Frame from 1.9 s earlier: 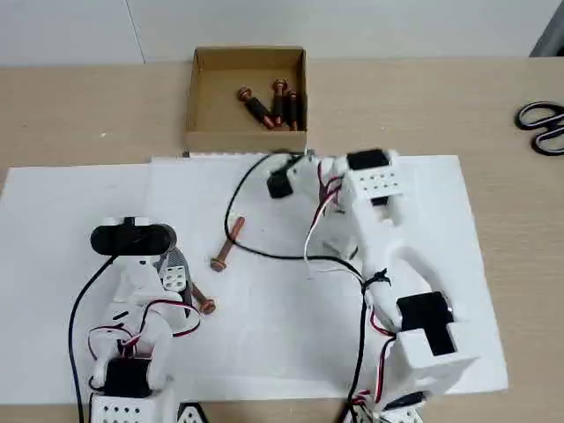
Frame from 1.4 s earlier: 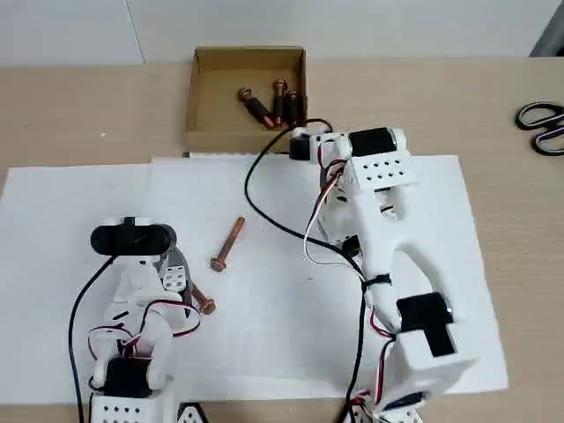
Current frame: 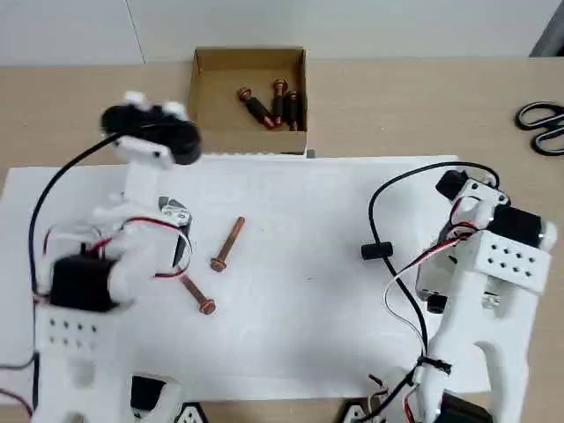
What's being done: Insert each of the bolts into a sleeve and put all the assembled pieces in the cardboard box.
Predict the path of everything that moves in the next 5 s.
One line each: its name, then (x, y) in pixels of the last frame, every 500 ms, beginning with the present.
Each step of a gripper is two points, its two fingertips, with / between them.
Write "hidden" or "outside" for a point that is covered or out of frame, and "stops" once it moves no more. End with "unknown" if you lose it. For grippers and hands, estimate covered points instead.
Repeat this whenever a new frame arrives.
left gripper: (163, 199)/(173, 202) (163, 239)/(167, 247) (164, 274)/(164, 287) (177, 277)/(175, 296) (188, 278)/(184, 299) (198, 279)/(193, 297) (205, 281)/(198, 297) (206, 283)/(195, 303) (206, 280)/(194, 307) (207, 282)/(196, 305) (207, 284)/(197, 303)

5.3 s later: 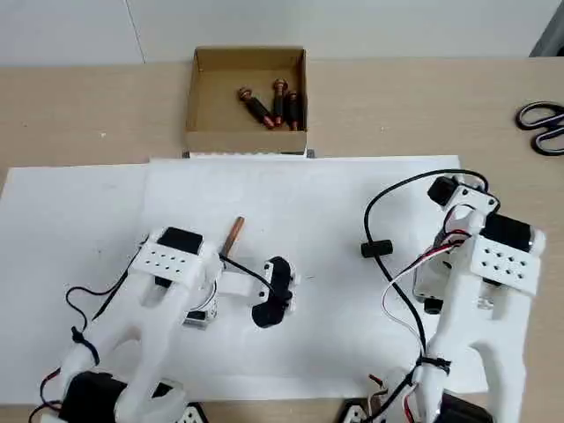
copper bolt: (199, 289) (197, 292) hidden hidden hidden hidden (193, 269) (194, 268) (196, 269) (202, 272) (204, 272)
left gripper: (207, 285)/(197, 301) (205, 286)/(194, 307) (204, 275)/(202, 292) (203, 263)/(210, 276) (201, 254)/(216, 263) (195, 252)/(215, 259) (190, 250)/(213, 256) (188, 247)/(207, 256) (187, 244)/(203, 257) (186, 246)/(202, 259) (195, 247)/(212, 260)

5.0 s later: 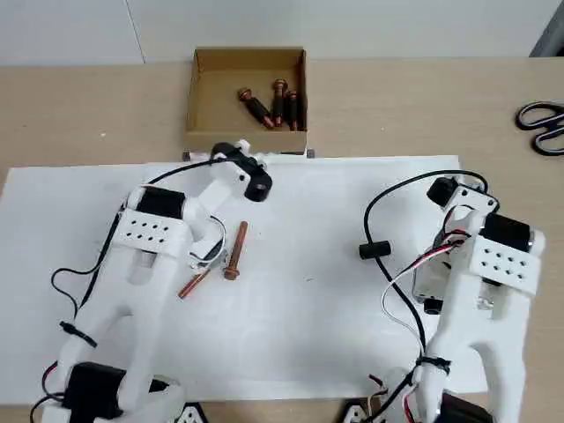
copper bolt: (204, 272) (204, 272) (207, 264) (211, 254) (215, 244) (199, 222) (180, 225) (187, 229) (195, 234) (217, 234) (237, 241)
black sleeve: (434, 305) (434, 305) (432, 304) (430, 303) (427, 302) hidden (368, 266) (325, 273) (282, 279) (263, 281) (259, 280)
left gripper: (195, 247)/(212, 260) (204, 256)/(218, 267) (209, 248)/(222, 257) (214, 236)/(226, 243) (218, 224)/(230, 229) (204, 183)/(218, 189) (165, 204)/(185, 202) (168, 210)/(188, 207) (172, 217)/(192, 211) (193, 217)/(213, 211) (216, 222)/(237, 218)
right gripper: (426, 300)/(442, 306) (426, 300)/(442, 306) (424, 299)/(441, 305) (421, 298)/(438, 304) (419, 298)/(436, 302) (405, 280)/(424, 281) (357, 270)/(376, 262) (317, 277)/(334, 267) (277, 285)/(292, 273) (258, 288)/(272, 274) (255, 286)/(269, 272)

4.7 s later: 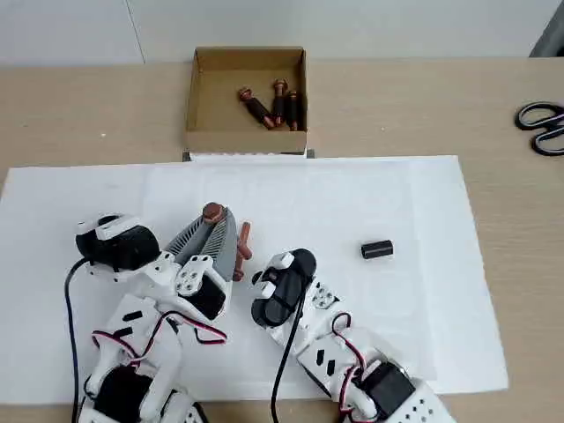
copper bolt: (229, 233) (242, 246) (247, 253) (254, 262) (254, 270) (261, 271) (271, 271) (275, 272) (290, 264) (325, 244) (347, 204)
black sleeve: (261, 281) (258, 278) hidden hidden hidden hidden (272, 273) hidden (276, 275) hidden hidden
left gripper: (206, 216)/(227, 210) (223, 226)/(244, 223) (229, 234)/(250, 232) (237, 245)/(256, 244) (238, 255)/(259, 255) (240, 254)/(266, 257) (239, 248)/(270, 256) (228, 239)/(249, 244) (198, 232)/(205, 234) (175, 237)/(182, 238) (178, 241)/(184, 243)
right gripper: (256, 287)/(271, 274) (254, 285)/(268, 271) (256, 284)/(270, 271) (258, 283)/(272, 270) (258, 283)/(272, 270) (260, 281)/(275, 268) (265, 278)/(280, 265) (266, 276)/(283, 264) (281, 268)/(298, 257) (315, 245)/(333, 237) (335, 204)/(355, 197)

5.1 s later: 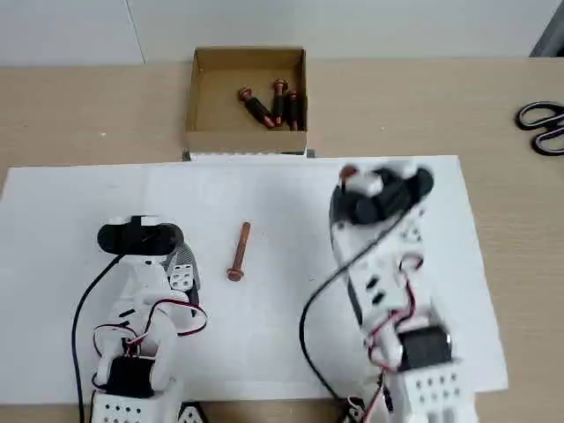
copper bolt: (349, 190) hidden hidden hidden (269, 98) (276, 95) stops
copper bolt with black sleeve: (256, 108) (256, 108) (256, 108) (256, 108) (238, 112) (219, 118) (211, 121) stops
copper bolt with black sleeve: (279, 102) (279, 102) hidden hidden (257, 105) stops
right gripper: (337, 191)/(358, 185) (310, 105)/(328, 99) (279, 85)/(296, 79) (276, 83)/(309, 71) (301, 83)/(332, 76) (323, 116)/(344, 101) (352, 177)/(364, 155) (373, 234)/(378, 208) (376, 257)/(378, 229) (378, 263)/(378, 237) (378, 259)/(377, 238)

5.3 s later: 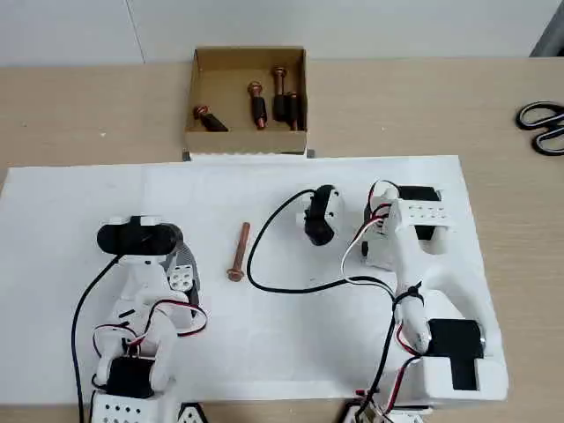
black sleeve: (377, 248) (385, 250) (394, 253) (401, 259) (407, 278) (412, 297) (417, 300) stops
left gripper: (178, 241)/(184, 243) (175, 239)/(182, 241) (173, 237)/(180, 238) (174, 232)/(181, 233) (188, 218)/(197, 219) (203, 203)/(212, 204) (232, 213)/(244, 216) (236, 226)/(250, 229) (235, 234)/(261, 239) (233, 248)/(257, 251) (232, 258)/(247, 261)
right gripper: (378, 257)/(376, 239) (383, 256)/(388, 242) (388, 255)/(400, 246) (393, 257)/(410, 253) (398, 275)/(416, 275) (404, 293)/(422, 298) (408, 296)/(426, 300) stops

